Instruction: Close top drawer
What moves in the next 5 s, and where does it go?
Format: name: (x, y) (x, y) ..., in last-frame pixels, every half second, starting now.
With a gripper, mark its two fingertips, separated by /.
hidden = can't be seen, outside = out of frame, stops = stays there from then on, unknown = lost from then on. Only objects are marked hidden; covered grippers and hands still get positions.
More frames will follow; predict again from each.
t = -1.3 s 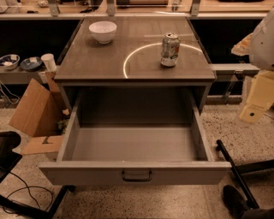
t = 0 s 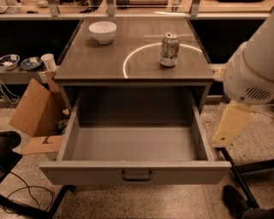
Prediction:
gray drawer with black handle: (135, 140) (135, 140) (135, 140) (135, 140) (135, 140) (135, 140) (135, 139) (136, 135) (136, 131) (135, 127) (135, 123)
robot gripper with yellow fingers: (214, 77)/(217, 145) (199, 138)/(199, 165) (197, 182)/(195, 192) (197, 192)/(195, 204) (192, 188)/(188, 197) (188, 183)/(185, 192) (185, 178)/(181, 187) (186, 172)/(181, 180) (185, 164)/(182, 173) (185, 155)/(182, 165) (184, 147)/(181, 157)

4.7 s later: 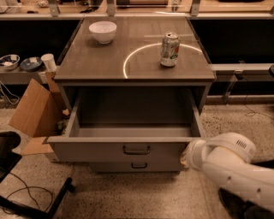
gray drawer with black handle: (135, 126) (135, 121) (135, 116) (135, 114) (135, 111) (135, 109) (136, 107) stops
robot gripper with yellow fingers: (185, 153)/(182, 162) (184, 144)/(181, 154) (183, 136)/(181, 146) (181, 125)/(178, 134) (178, 116)/(176, 127) (177, 112)/(175, 123) (177, 109)/(176, 121) (176, 109)/(174, 121) (176, 109)/(174, 121) (176, 108)/(174, 135) (176, 107)/(175, 137)

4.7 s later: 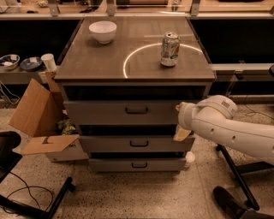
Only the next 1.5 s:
robot gripper with yellow fingers: (176, 107)/(175, 139) (176, 107)/(174, 136) (176, 110)/(174, 129) (175, 113)/(174, 124)

